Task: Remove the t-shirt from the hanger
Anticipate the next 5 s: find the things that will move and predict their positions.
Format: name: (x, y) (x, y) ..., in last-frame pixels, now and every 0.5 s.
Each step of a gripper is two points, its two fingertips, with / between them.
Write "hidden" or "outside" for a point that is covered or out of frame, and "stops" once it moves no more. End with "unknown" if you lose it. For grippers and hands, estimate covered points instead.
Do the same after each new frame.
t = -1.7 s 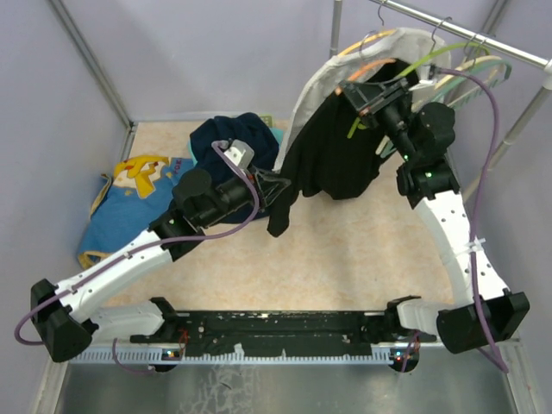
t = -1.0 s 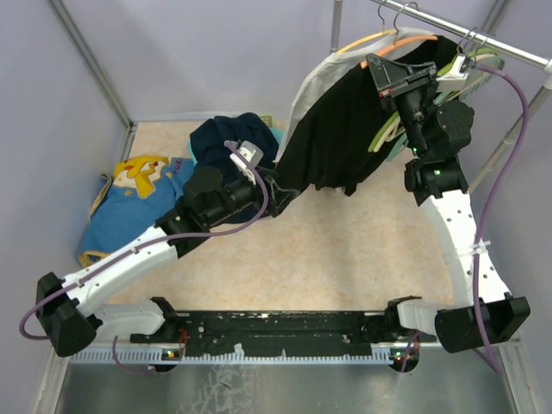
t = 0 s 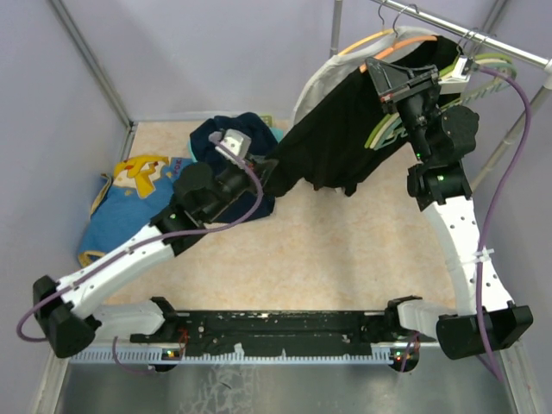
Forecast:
black t-shirt: (349, 127) (333, 141) (332, 141) (354, 124) (352, 127) (348, 129) (329, 146) (325, 153) (330, 152) (331, 155) (333, 156)
orange hanger: (398, 53) (386, 63) (379, 67) (382, 63) (381, 64) (379, 66) (368, 79) (362, 84) (365, 85) (370, 91) (367, 97)
bunch of green and cream hangers: (442, 98) (442, 97) (442, 97) (442, 97) (441, 98) (441, 99) (440, 101) (441, 102) (443, 103) (450, 107) (453, 107)
robot's left gripper: (277, 159)/(277, 159) (230, 175)/(230, 175) (222, 183)/(222, 183) (251, 156)/(275, 170) (294, 143)/(311, 156) (289, 147)/(289, 147) (255, 167)/(255, 167) (255, 175)/(255, 175) (268, 183)/(268, 183) (271, 186)/(271, 186) (258, 191)/(258, 191)
robot's right gripper: (369, 59)/(369, 60) (369, 59)/(369, 60) (361, 62)/(362, 62) (361, 62)/(361, 63) (360, 63)/(361, 64) (362, 64)/(362, 65) (360, 65)/(360, 66) (356, 68)/(357, 69) (357, 70)/(357, 71) (366, 76)/(366, 76) (363, 80)/(364, 81)

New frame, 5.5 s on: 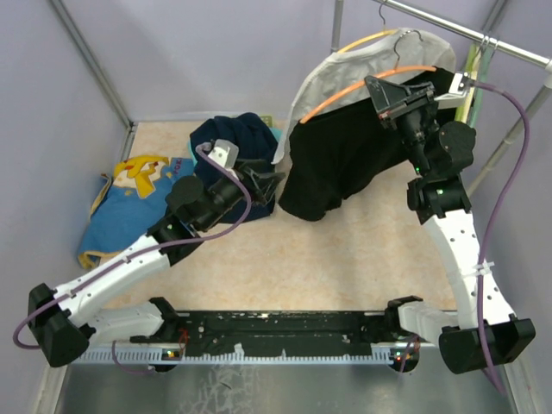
black t-shirt: (354, 142) (353, 144) (355, 146) (356, 143) (353, 139) (348, 146) (342, 147) (341, 149) (343, 155) (345, 156) (344, 161)
orange hanger: (376, 91) (373, 94) (371, 97) (368, 94) (363, 88) (357, 99) (349, 101) (348, 103) (351, 109) (357, 112) (357, 116)
bunch of green and cream hangers: (467, 110) (471, 111) (472, 112) (469, 112) (461, 112) stops
robot's left gripper: (267, 162)/(284, 173) (300, 102)/(322, 120) (325, 109)/(335, 119) (335, 123)/(337, 125) (322, 118)/(324, 120) (313, 125)/(315, 127) (303, 129)/(305, 131) (303, 131)/(305, 133) (307, 135)/(309, 137) (317, 132)/(319, 135) (323, 127)/(324, 129)
robot's right gripper: (369, 78)/(370, 78) (362, 84)/(363, 85) (359, 91)/(360, 91) (358, 90)/(362, 93) (379, 80)/(388, 85) (396, 71)/(409, 78) (398, 76)/(410, 83) (387, 75)/(399, 83) (386, 85)/(388, 87) (382, 88)/(382, 88) (365, 90)/(366, 90)

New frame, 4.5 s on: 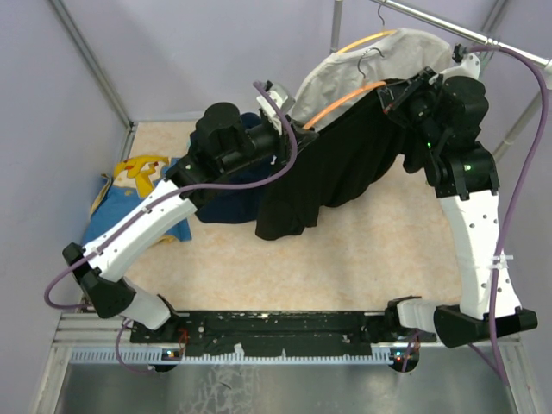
black t-shirt: (345, 157) (344, 161) (344, 166) (343, 170) (340, 170) (341, 170) (340, 170) (339, 171) (334, 174) (335, 173) (339, 167)
orange hanger: (357, 112) (356, 117) (356, 121) (355, 125) (352, 124) (352, 124) (352, 124) (353, 125) (354, 129) (356, 127) (359, 119)
bunch of green and cream hangers: (455, 112) (458, 112) (460, 112) (462, 112) (465, 112) (468, 112) (469, 112) (470, 111) (468, 110) (462, 110) (459, 111)
robot's left gripper: (317, 133)/(319, 135) (323, 126)/(325, 128) (326, 132)/(327, 134) (326, 140)/(327, 142) (323, 141)/(325, 143) (323, 141)/(325, 143) (326, 139)/(327, 140) (327, 140)/(329, 142) (326, 129)/(334, 141) (299, 134)/(312, 153) (280, 152)/(294, 174)
robot's right gripper: (380, 88)/(381, 88) (364, 90)/(364, 90) (369, 83)/(379, 86) (369, 83)/(381, 86) (368, 84)/(379, 86) (366, 83)/(375, 85) (365, 84)/(375, 85) (367, 86)/(372, 86) (369, 92)/(370, 92) (370, 89)/(371, 89) (378, 83)/(379, 83)

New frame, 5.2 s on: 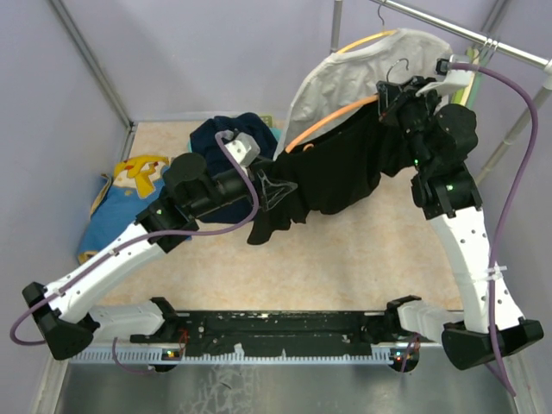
black t-shirt: (340, 166) (342, 165) (340, 164) (356, 166) (353, 168) (349, 171) (345, 175) (342, 182) (338, 189) (324, 180) (301, 164)
orange hanger: (361, 117) (364, 115) (360, 108) (357, 109) (352, 121) (347, 133) (342, 145) (340, 154) (337, 164) (344, 163) (356, 151)
robot's left gripper: (285, 167)/(297, 184) (287, 178)/(287, 178) (274, 182)/(274, 182) (276, 178)/(282, 184) (261, 157)/(281, 175) (256, 150)/(280, 173) (285, 148)/(304, 176) (321, 152)/(327, 186) (335, 152)/(339, 169) (344, 126)/(344, 126) (331, 132)/(331, 132)
robot's right gripper: (381, 81)/(382, 81) (387, 79)/(388, 79) (396, 72)/(397, 72) (392, 69)/(393, 69) (387, 69)/(388, 69) (380, 75)/(381, 75) (368, 92)/(368, 92) (359, 104)/(360, 103) (356, 107)/(356, 107) (362, 117)/(363, 117) (388, 103)/(389, 102)

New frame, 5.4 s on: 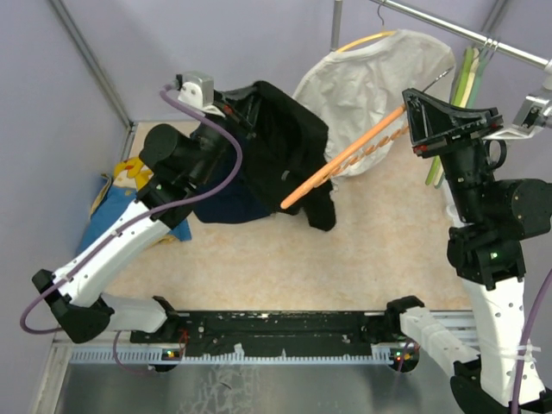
black t-shirt: (280, 150) (258, 139) (240, 133) (243, 158) (244, 163) stops
orange hanger: (367, 141) (367, 141) (367, 142) (364, 144) (362, 144) (361, 143) (361, 143) (359, 141) (346, 121) (346, 112) (351, 109)
robot's left gripper: (263, 85)/(263, 85) (217, 13)/(217, 13) (211, 14)/(211, 14) (224, 107)/(224, 107) (224, 146)/(224, 146) (229, 155)/(229, 155) (221, 152)/(233, 148) (197, 124)/(220, 118) (206, 107)/(229, 108) (224, 98)/(242, 113) (262, 119)/(273, 147)
robot's right gripper: (407, 87)/(408, 87) (407, 87)/(408, 87) (407, 90)/(408, 90) (401, 96)/(402, 95) (396, 96)/(397, 96) (394, 95)/(395, 95) (394, 96)/(395, 96) (390, 95)/(391, 95) (366, 65)/(367, 65) (367, 63)/(368, 63) (373, 62)/(374, 62)

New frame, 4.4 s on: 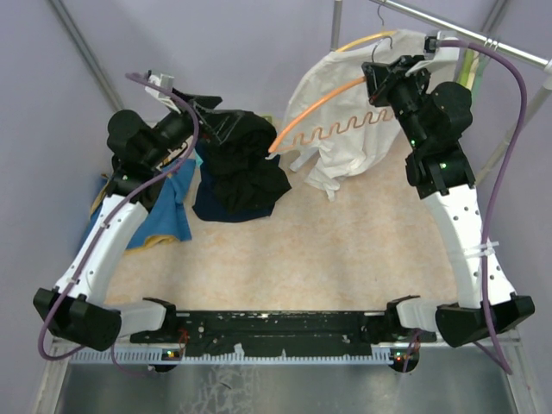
orange hanger: (345, 112) (350, 109) (355, 107) (359, 105) (358, 105) (354, 103) (371, 87) (393, 71) (406, 73) (408, 80) (411, 78)
bunch of green and cream hangers: (456, 112) (456, 112) (456, 112) (456, 112) (456, 112) (456, 112) (456, 112) (453, 110) (451, 105) (450, 99) (453, 96)
robot's left gripper: (222, 99)/(242, 111) (253, 115)/(266, 143) (289, 126)/(302, 153) (294, 129)/(302, 140) (297, 136)/(299, 138) (294, 134)/(296, 136) (314, 125)/(316, 127) (337, 112)/(339, 113) (355, 108)/(357, 110) (345, 113)/(361, 126) (306, 109)/(329, 128)
robot's right gripper: (365, 63)/(366, 63) (373, 62)/(374, 62) (373, 63)/(374, 63) (375, 65)/(376, 65) (375, 66)/(378, 66) (412, 61)/(432, 62) (472, 64)/(523, 76) (474, 71)/(524, 85) (477, 76)/(527, 90) (452, 76)/(499, 88) (407, 73)/(449, 81)

